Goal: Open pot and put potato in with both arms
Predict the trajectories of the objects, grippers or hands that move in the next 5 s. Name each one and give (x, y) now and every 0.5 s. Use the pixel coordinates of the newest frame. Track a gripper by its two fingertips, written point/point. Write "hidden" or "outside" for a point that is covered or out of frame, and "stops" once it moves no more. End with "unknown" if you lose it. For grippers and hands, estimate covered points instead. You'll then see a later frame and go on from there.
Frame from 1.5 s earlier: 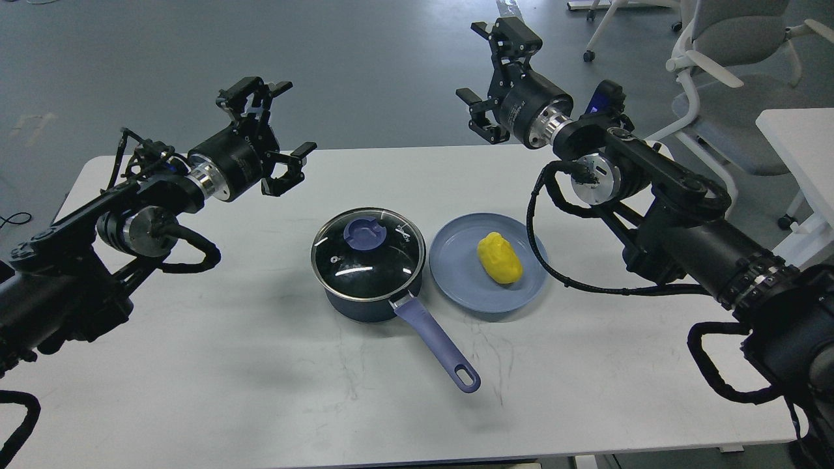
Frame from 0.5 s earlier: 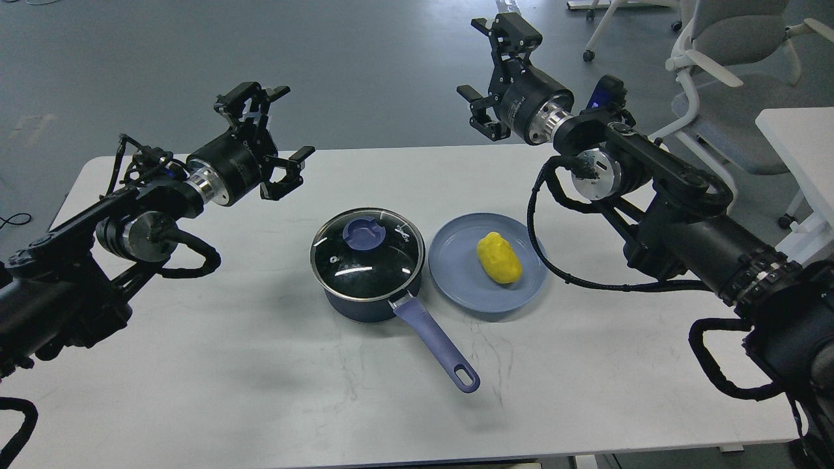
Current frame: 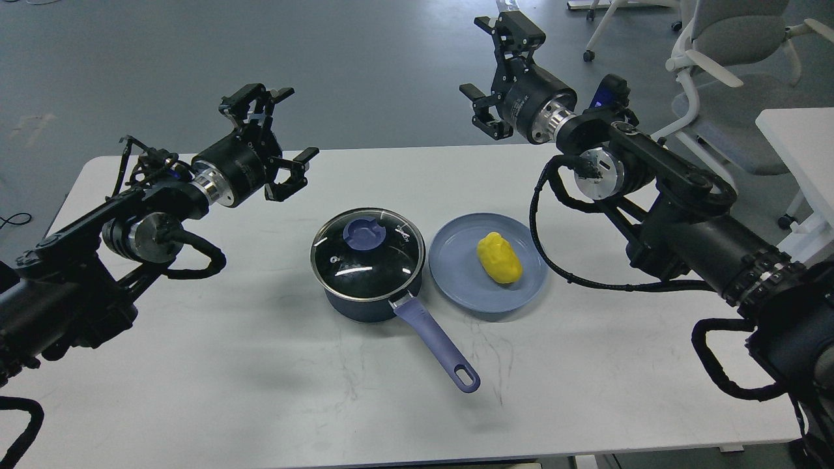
glass lid with blue knob: (367, 253) (367, 253) (367, 253) (367, 253) (367, 253) (367, 253) (367, 253) (367, 253) (360, 248) (355, 238) (288, 223)
robot's left gripper: (281, 89)/(306, 143) (281, 90)/(306, 143) (285, 43)/(288, 93) (360, 57)/(323, 56) (429, 220)/(403, 170) (394, 234)/(365, 190) (393, 243)/(365, 200) (390, 247)/(368, 212) (379, 237)/(368, 219) (383, 235)/(372, 215) (299, 178)/(284, 159)
robot's right gripper: (480, 23)/(464, 84) (483, 30)/(468, 91) (491, 34)/(474, 94) (517, 37)/(495, 96) (562, 46)/(537, 102) (568, 50)/(544, 106) (568, 55)/(544, 110) (567, 58)/(544, 113) (567, 66)/(545, 120) (564, 69)/(542, 123) (560, 72)/(539, 126)

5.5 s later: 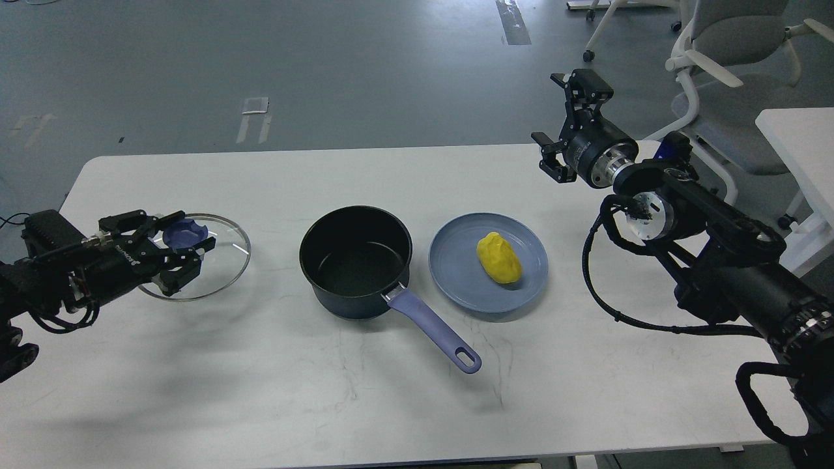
glass lid with blue knob: (193, 257) (203, 276) stops
yellow potato: (499, 258) (499, 258) (499, 258) (499, 258) (499, 258) (499, 258) (498, 258) (494, 257) (448, 189) (342, 207) (343, 261)
robot's left gripper: (213, 232)/(197, 218) (217, 251)/(196, 239) (227, 266)/(187, 244) (218, 154)/(173, 139) (214, 17)/(196, 51) (246, 32)/(266, 93) (251, 57)/(272, 115) (247, 60)/(268, 116) (245, 61)/(265, 117) (239, 58)/(259, 115) (238, 55)/(260, 112)
robot's right gripper: (556, 78)/(536, 131) (555, 84)/(536, 137) (556, 87)/(537, 139) (554, 66)/(539, 121) (496, 94)/(511, 137) (475, 197)/(511, 188) (488, 252)/(522, 233) (489, 260)/(495, 256) (442, 162)/(447, 159) (344, 233)/(380, 205) (339, 102)/(378, 118)

